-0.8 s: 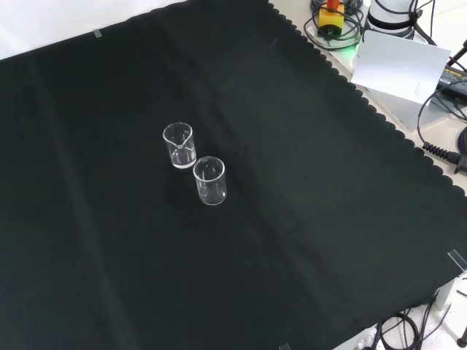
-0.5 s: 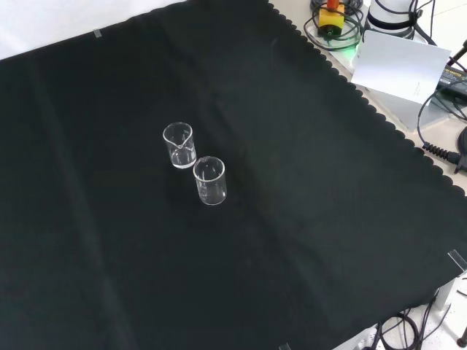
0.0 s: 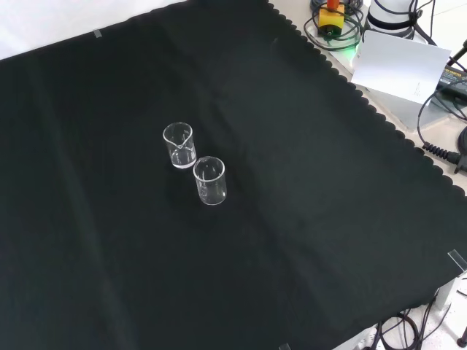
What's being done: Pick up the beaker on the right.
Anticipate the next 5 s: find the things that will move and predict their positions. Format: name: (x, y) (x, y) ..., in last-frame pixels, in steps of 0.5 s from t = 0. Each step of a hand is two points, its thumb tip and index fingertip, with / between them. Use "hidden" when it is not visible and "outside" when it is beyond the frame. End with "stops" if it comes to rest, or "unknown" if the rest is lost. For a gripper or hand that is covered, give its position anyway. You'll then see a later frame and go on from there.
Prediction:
white five-fingered robot hand: outside outside outside (215, 8)/(162, 0) (203, 37)/(149, 26) (195, 65)/(141, 54) (194, 92)/(140, 86) (197, 108)/(144, 106) (197, 116)/(146, 117) (197, 122)/(146, 125) (199, 129)/(149, 131)

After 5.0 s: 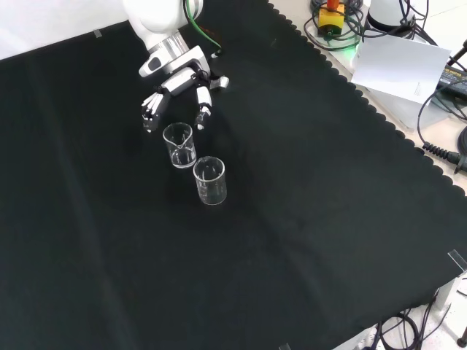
clear glass beaker: (180, 145) (180, 145) (180, 145) (180, 145) (180, 145) (180, 145) (179, 145) (178, 145) (179, 145) (177, 140) (176, 129)
white five-fingered robot hand: (199, 129)/(149, 131) (201, 134)/(150, 137) (199, 138)/(148, 140) (199, 140)/(150, 143) (199, 143)/(153, 146) (199, 145)/(154, 148) (198, 146)/(154, 149) (197, 147)/(155, 151) (198, 147)/(163, 151) (195, 142)/(164, 146) (196, 132)/(161, 136)

